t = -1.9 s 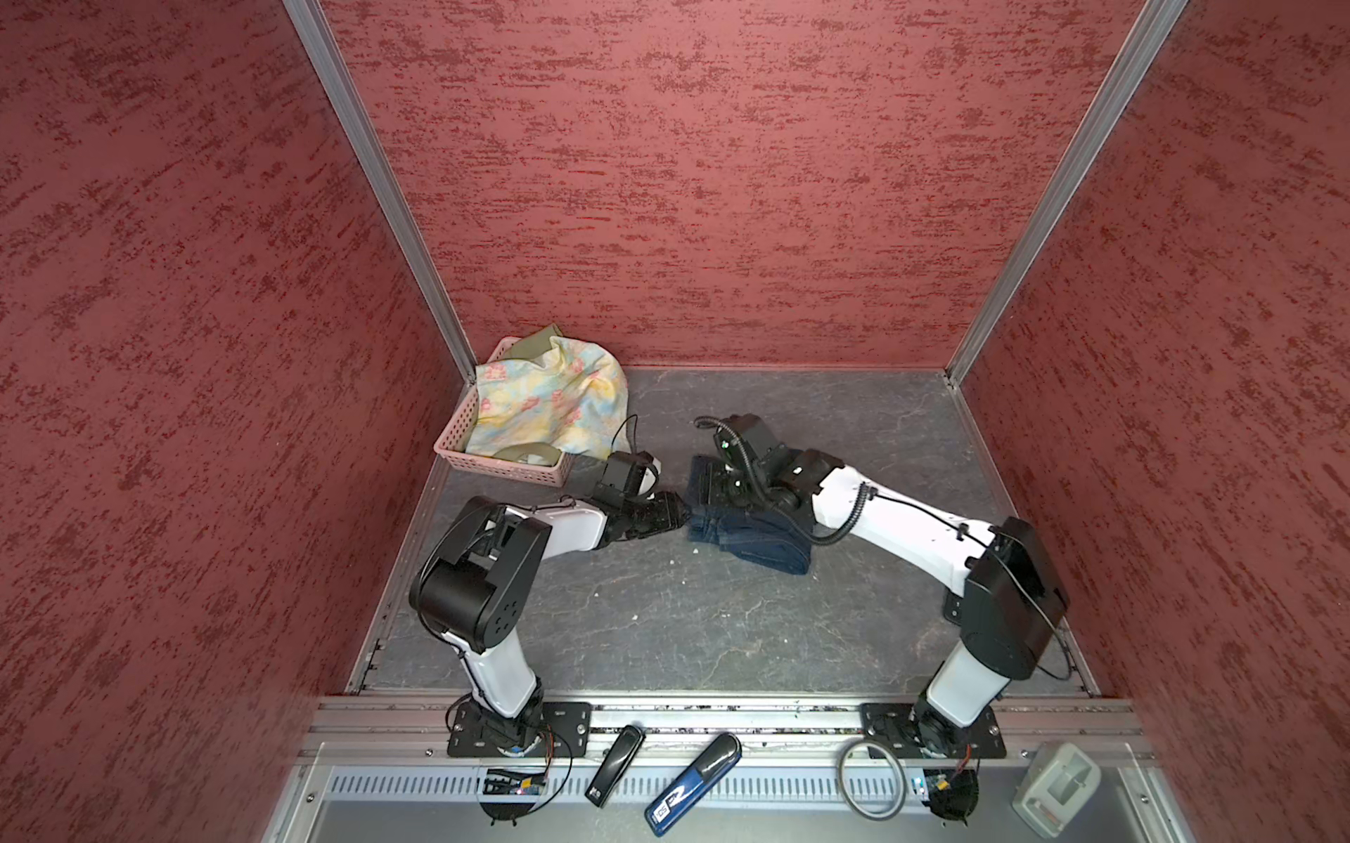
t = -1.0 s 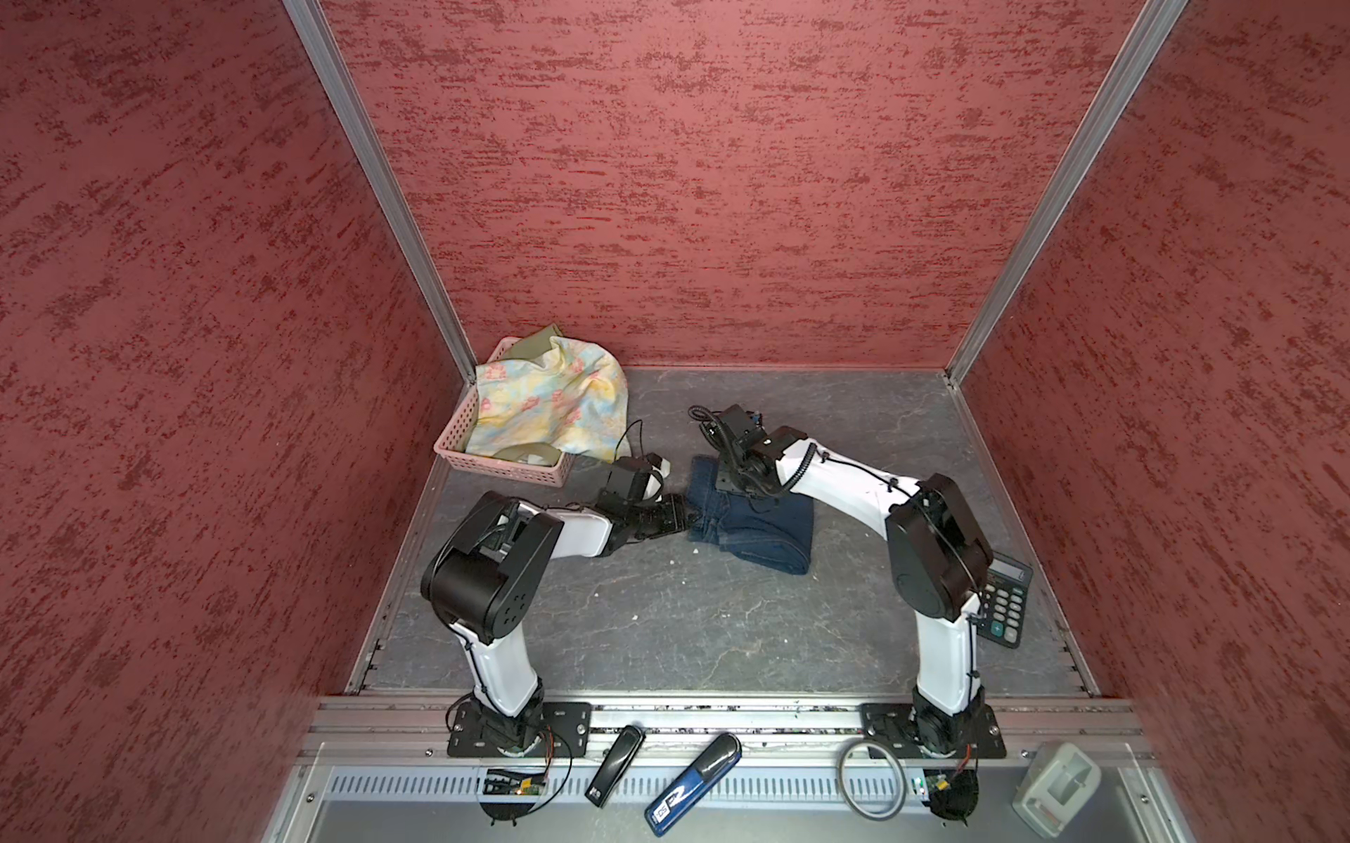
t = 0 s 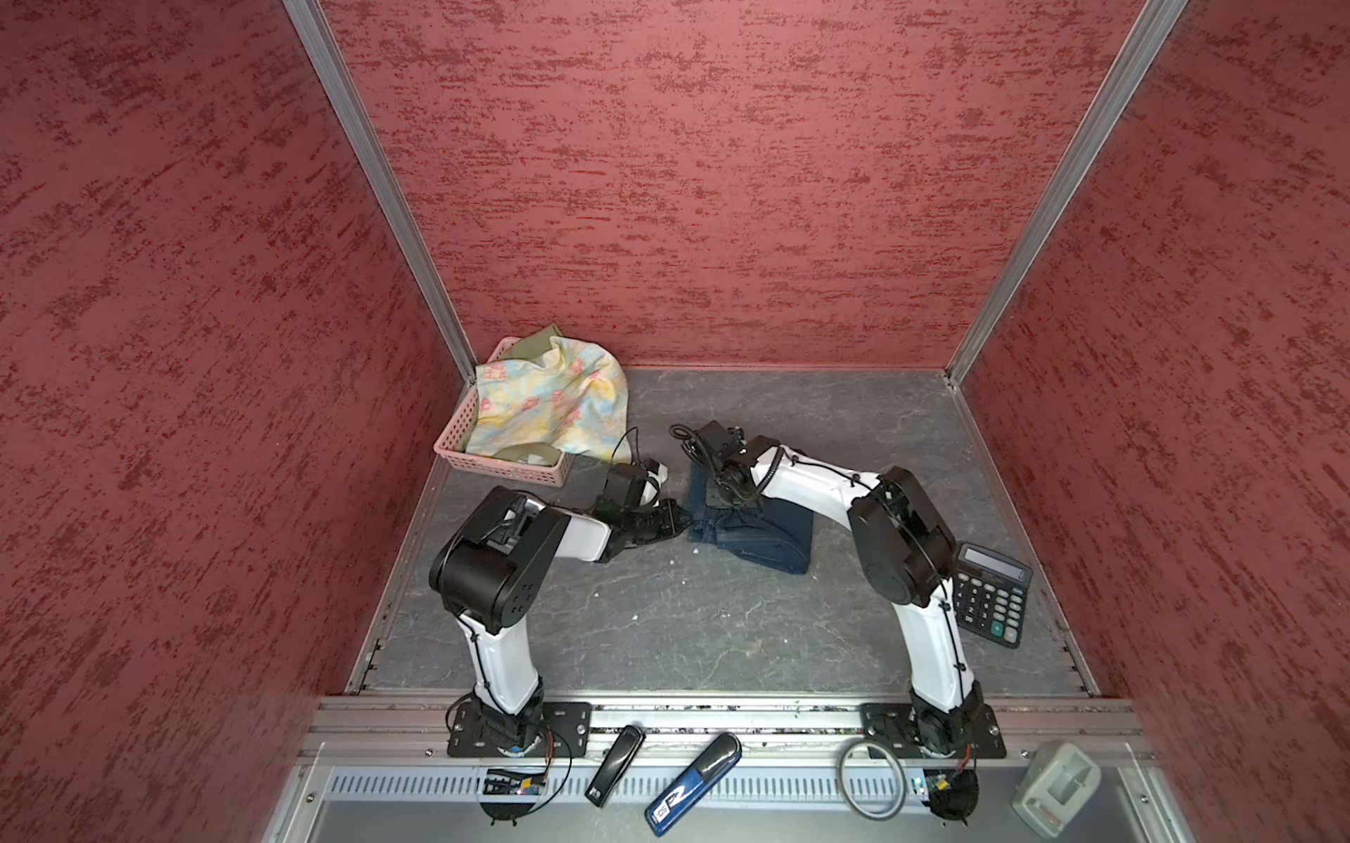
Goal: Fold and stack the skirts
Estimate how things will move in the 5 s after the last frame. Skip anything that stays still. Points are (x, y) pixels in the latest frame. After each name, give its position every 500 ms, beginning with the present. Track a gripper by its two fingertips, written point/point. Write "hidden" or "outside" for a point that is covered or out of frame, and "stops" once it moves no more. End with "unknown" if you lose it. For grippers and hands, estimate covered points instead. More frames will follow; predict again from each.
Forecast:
robot's left gripper: (688, 522)/(692, 521) (690, 522)/(692, 521) (691, 522)/(693, 521) (690, 521)/(692, 521) (690, 522)/(692, 521) (691, 522)/(692, 521) (691, 521)/(692, 521) (691, 521)/(692, 521) (690, 521)/(692, 521) (641, 506)/(674, 494) (696, 489)/(737, 494)
robot's right gripper: (730, 496)/(735, 496) (728, 472)/(729, 472) (723, 470)/(725, 470) (702, 477)/(734, 473) (712, 494)/(736, 491) (728, 489)/(730, 489) (737, 471)/(740, 471) (718, 465)/(720, 465) (702, 494)/(709, 493) (700, 443)/(738, 442) (778, 483)/(816, 495)

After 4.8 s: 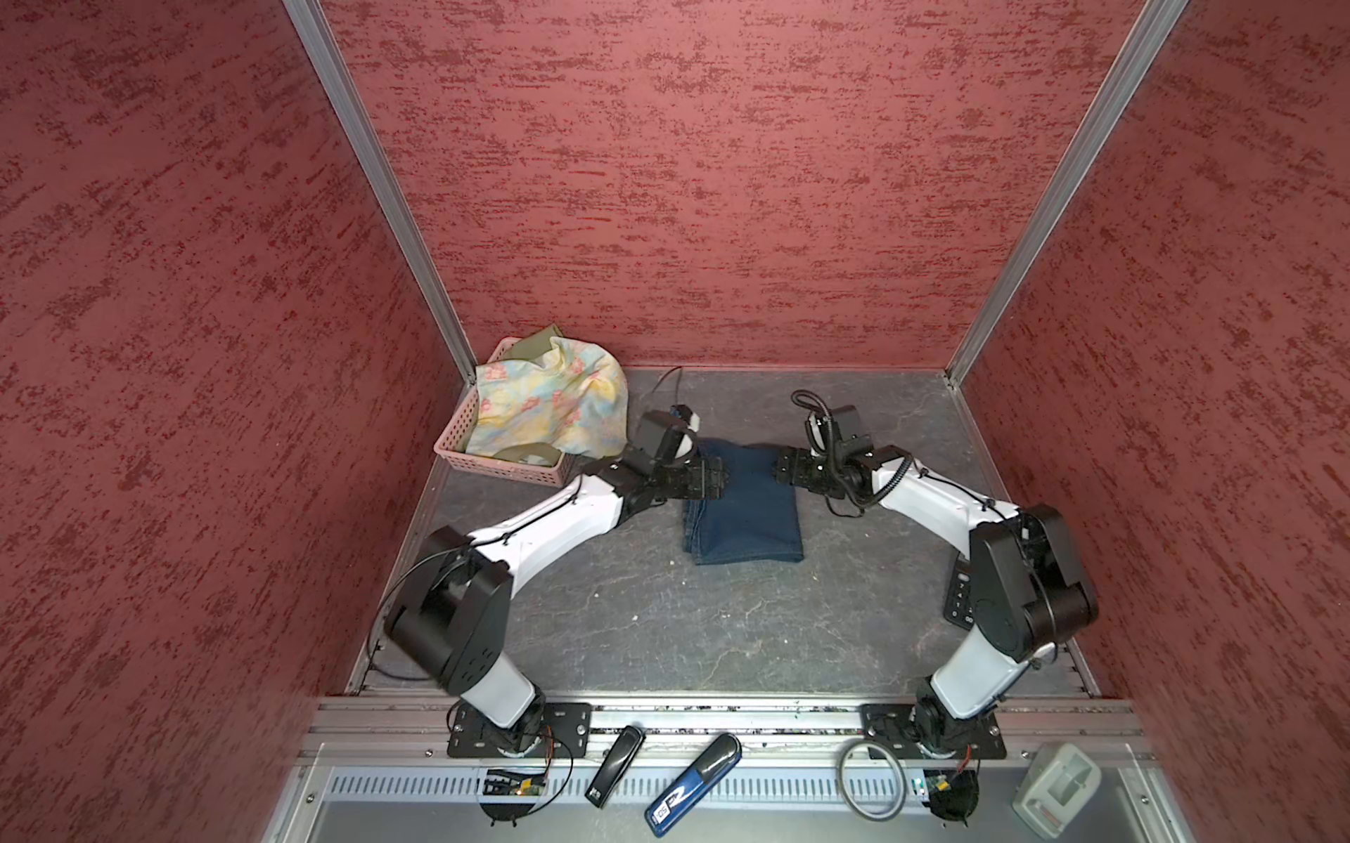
dark blue denim skirt: (742, 502) (742, 502) (735, 498) (729, 485) (773, 452) (859, 416) (890, 413) stops
robot's left gripper: (688, 475)/(729, 476) (678, 495)/(715, 497) (669, 504)/(695, 503) (674, 493)/(698, 492) (667, 449)/(703, 442) (673, 459)/(709, 453) (669, 456)/(705, 450) (639, 448)/(683, 439) (586, 439)/(632, 420) (609, 485)/(645, 469) (610, 453)/(620, 449)
robot's right gripper: (772, 470)/(810, 480) (766, 481)/(799, 492) (758, 483)/(782, 491) (762, 479)/(764, 480) (810, 434)/(813, 436) (917, 423)/(918, 426) (929, 442)/(929, 445) (925, 419)/(921, 450) (923, 418)/(943, 461) (810, 415)/(853, 428) (816, 410)/(862, 419)

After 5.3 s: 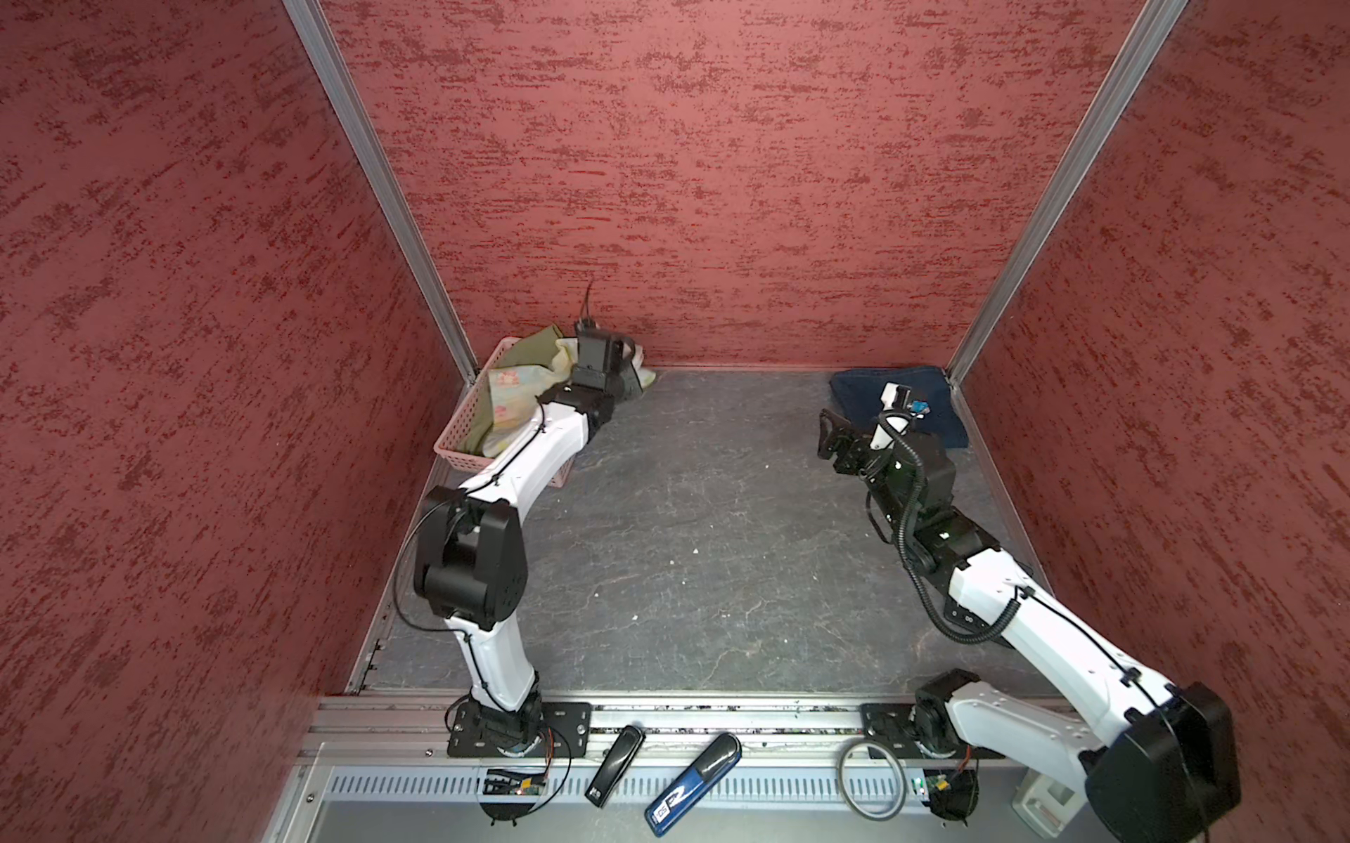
pastel floral skirt: (557, 390) (653, 412) (706, 446) (701, 474) (705, 470) (705, 470) (705, 470) (702, 468) (701, 471) (704, 462) (706, 443)
robot's left gripper: (618, 374)/(619, 373) (654, 268)/(655, 268) (720, 354)/(729, 351) (666, 397)/(709, 392) (656, 523)/(685, 534) (660, 517)/(685, 527) (675, 518)/(680, 520) (667, 469)/(668, 469) (652, 459)/(653, 459) (693, 368)/(694, 368) (715, 337)/(716, 337)
robot's right gripper: (824, 413)/(872, 421) (841, 400)/(891, 414) (890, 376)/(941, 399) (821, 432)/(866, 443) (811, 456)/(853, 467) (809, 467)/(848, 479) (803, 482)/(841, 494) (744, 531)/(774, 544) (699, 537)/(721, 554) (725, 490)/(749, 504) (752, 507)/(785, 498)

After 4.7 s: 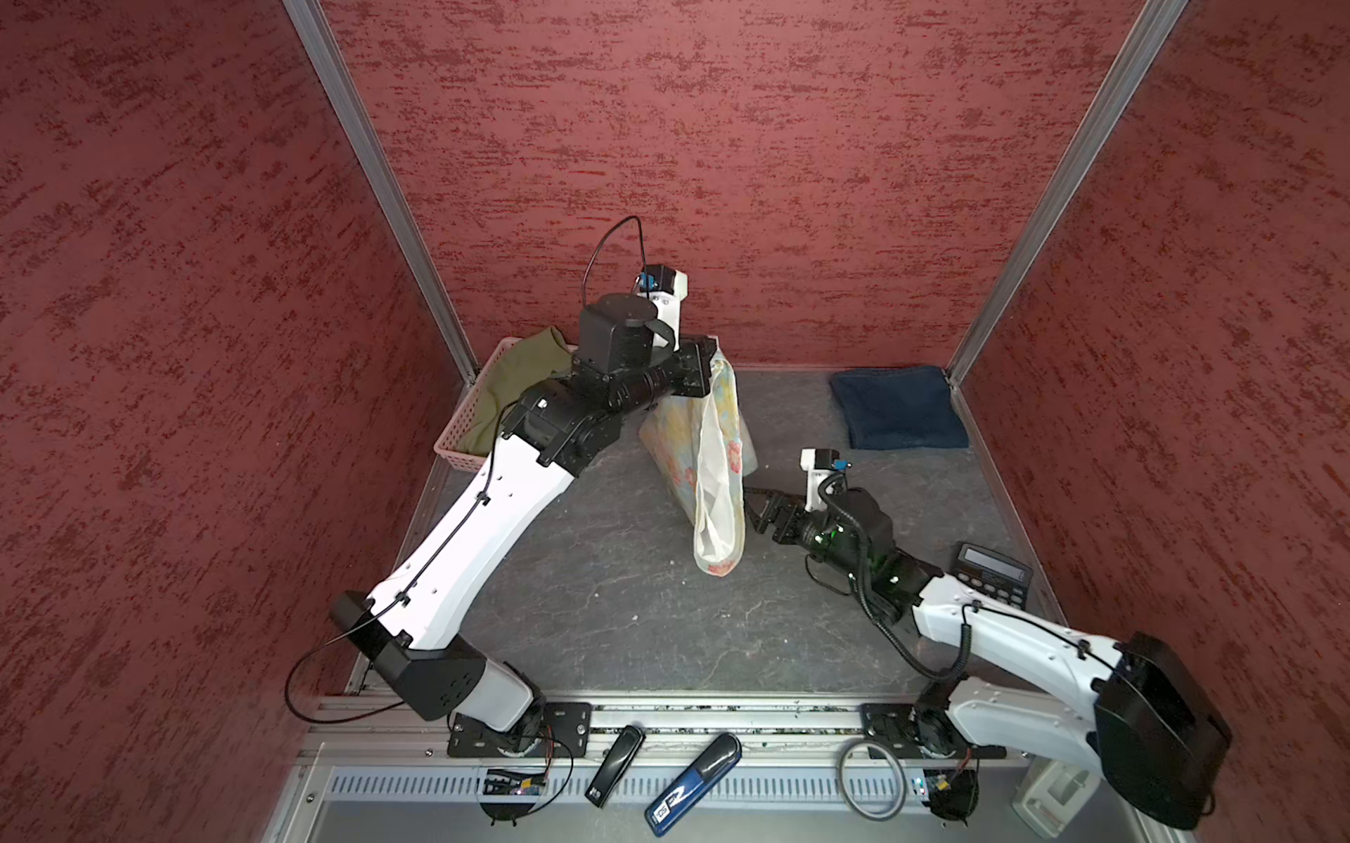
pastel floral skirt: (705, 451) (707, 436) (728, 419) (723, 430) (726, 423) (728, 419) (728, 415) (759, 411) (729, 438) (740, 403) (736, 446)
robot's left gripper: (711, 344)/(712, 344) (721, 331)/(722, 332) (731, 318)/(733, 319) (735, 317)/(736, 317) (736, 310)/(737, 310) (743, 303)/(744, 304) (743, 299)/(745, 299) (705, 287)/(706, 287) (620, 333)/(621, 333) (645, 340)/(646, 340) (637, 455)/(638, 455)
robot's right gripper: (739, 491)/(768, 496) (748, 517)/(785, 499) (755, 513)/(801, 488) (764, 506)/(811, 482) (755, 510)/(798, 488) (742, 521)/(781, 492) (752, 499)/(768, 488) (809, 426)/(810, 425) (886, 417)/(888, 416) (855, 372)/(857, 372) (852, 455)/(863, 451)

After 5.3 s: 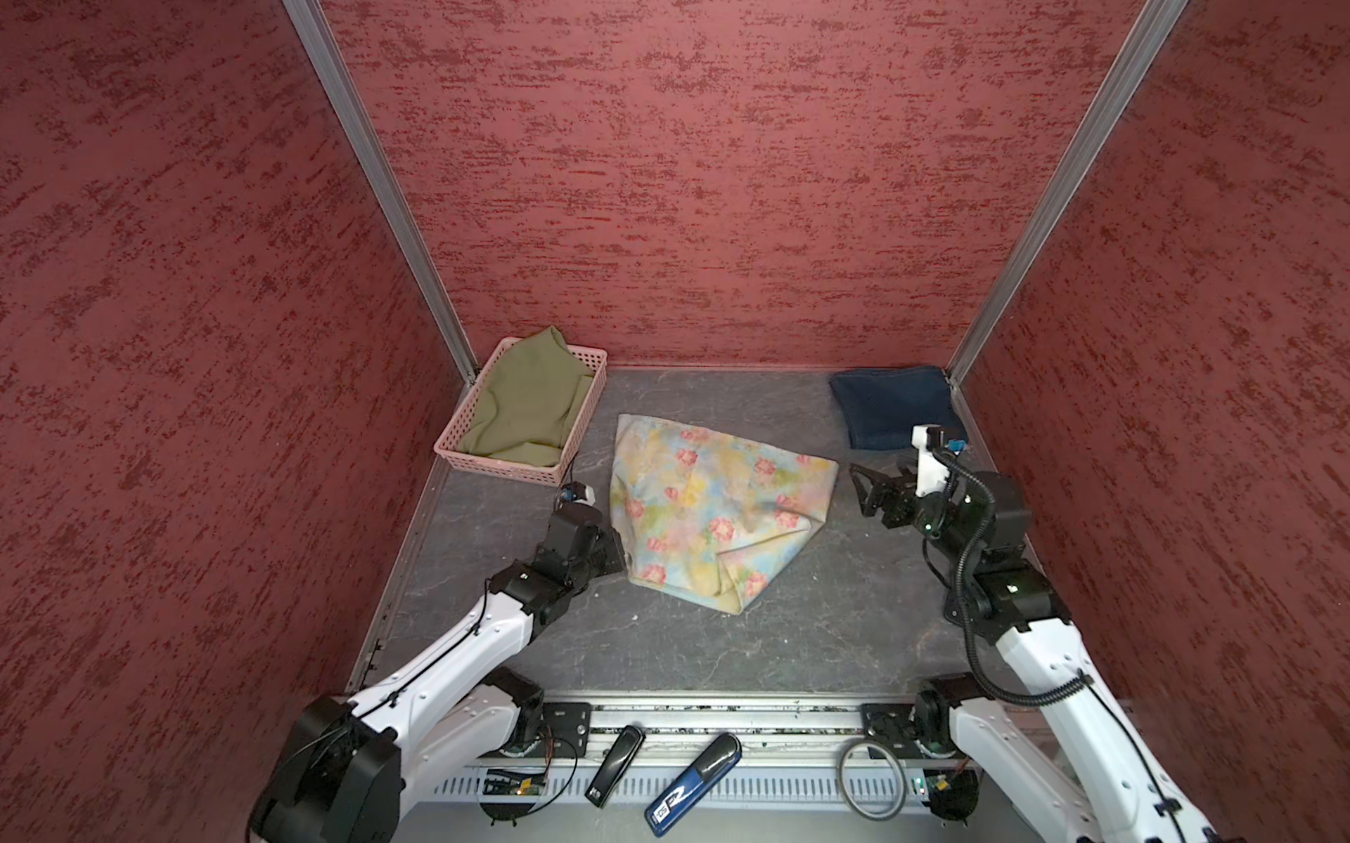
robot's left gripper: (611, 540)/(620, 538) (609, 505)/(655, 501) (647, 534)/(692, 542) (647, 537)/(689, 548) (656, 549)/(695, 560) (676, 551)/(719, 562) (653, 524)/(697, 527) (643, 531)/(687, 534) (640, 531)/(684, 534) stops
robot's right gripper: (850, 467)/(895, 460) (827, 475)/(861, 487) (816, 493)/(843, 511) (810, 500)/(825, 510) (830, 487)/(831, 487) (851, 452)/(876, 464) (797, 558)/(821, 568) (812, 561)/(838, 575) (823, 537)/(844, 554) (820, 535)/(822, 537) (829, 535)/(830, 535)

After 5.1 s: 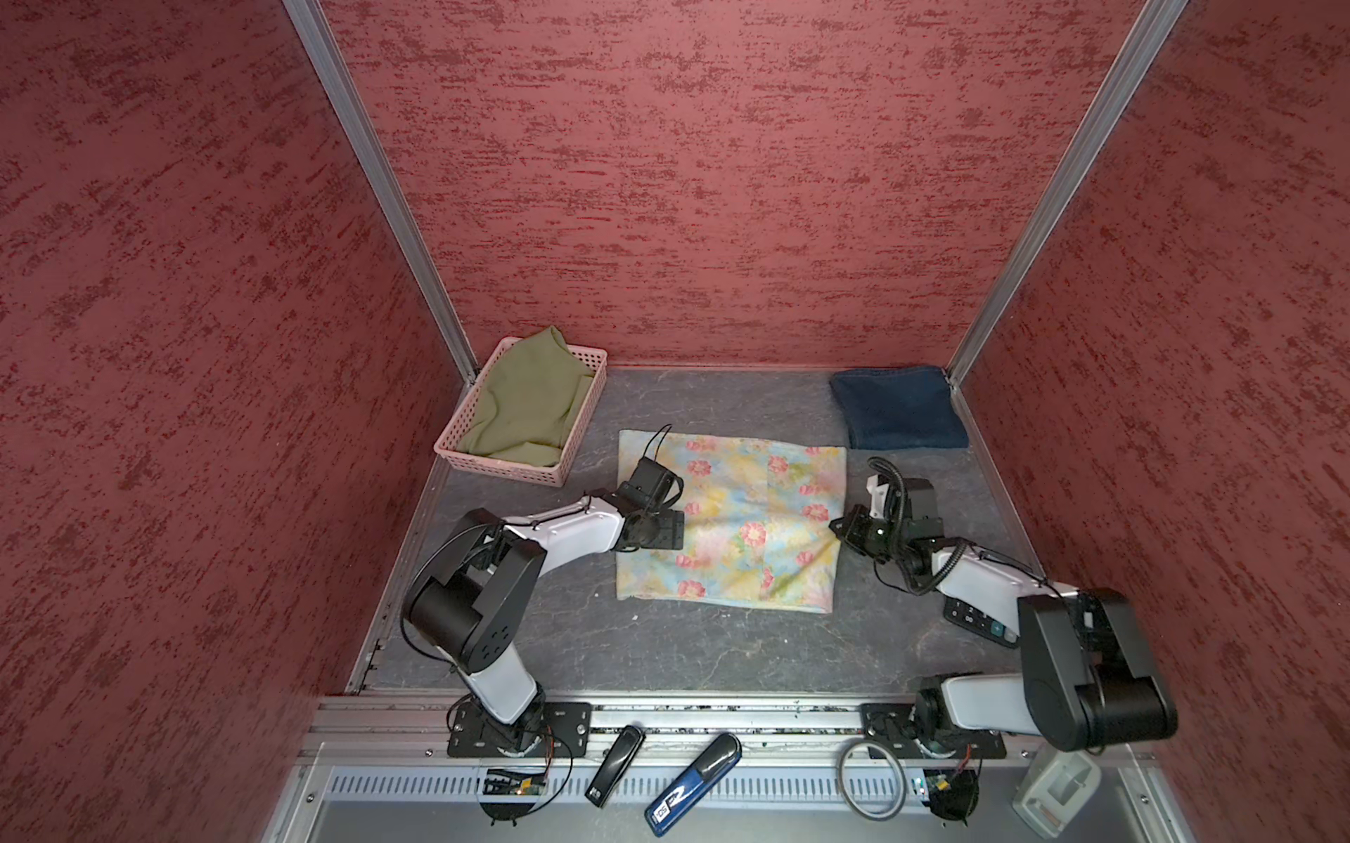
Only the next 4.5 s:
robot's left gripper: (637, 533)/(677, 534) (655, 531)/(695, 533) (664, 530)/(703, 532) (677, 531)/(716, 532) (678, 532)/(717, 533) (645, 515)/(676, 508) (639, 521)/(639, 521) (651, 507)/(651, 507) stops
robot's right gripper: (832, 524)/(833, 525) (837, 488)/(838, 489) (820, 486)/(820, 486) (770, 468)/(771, 468) (736, 482)/(737, 482) (751, 471)/(752, 471) (752, 469)/(753, 469) (752, 467)/(753, 467) (715, 465)/(715, 465) (682, 479)/(683, 479)

